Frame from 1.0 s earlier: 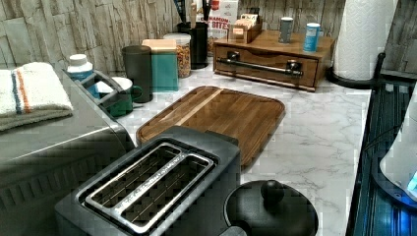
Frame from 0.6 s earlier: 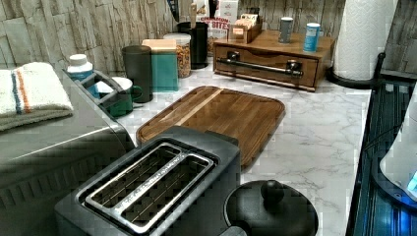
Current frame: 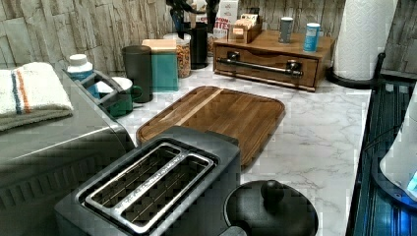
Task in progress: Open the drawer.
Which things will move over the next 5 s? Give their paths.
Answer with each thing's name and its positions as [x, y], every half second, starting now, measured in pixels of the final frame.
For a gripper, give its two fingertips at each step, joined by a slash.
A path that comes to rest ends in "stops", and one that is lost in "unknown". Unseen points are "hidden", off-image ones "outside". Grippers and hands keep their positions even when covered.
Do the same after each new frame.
black robot gripper: [181, 39]/[210, 33] [207, 49]/[228, 45] [226, 45]/[244, 41] [233, 44]/[249, 39] [237, 48]/[250, 41] [242, 50]/[253, 42] [243, 57]/[255, 48] [242, 67]/[255, 58] [243, 78]/[257, 67] [244, 80]/[257, 69] [244, 84]/[255, 74]

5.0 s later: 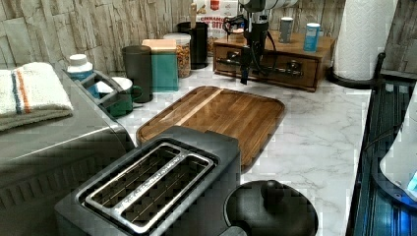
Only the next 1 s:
wooden drawer with black bar handle: [265, 65] [261, 68] [257, 72]
black robot gripper: [244, 84]/[255, 74] [236, 88]/[250, 78] [229, 93]/[244, 83]

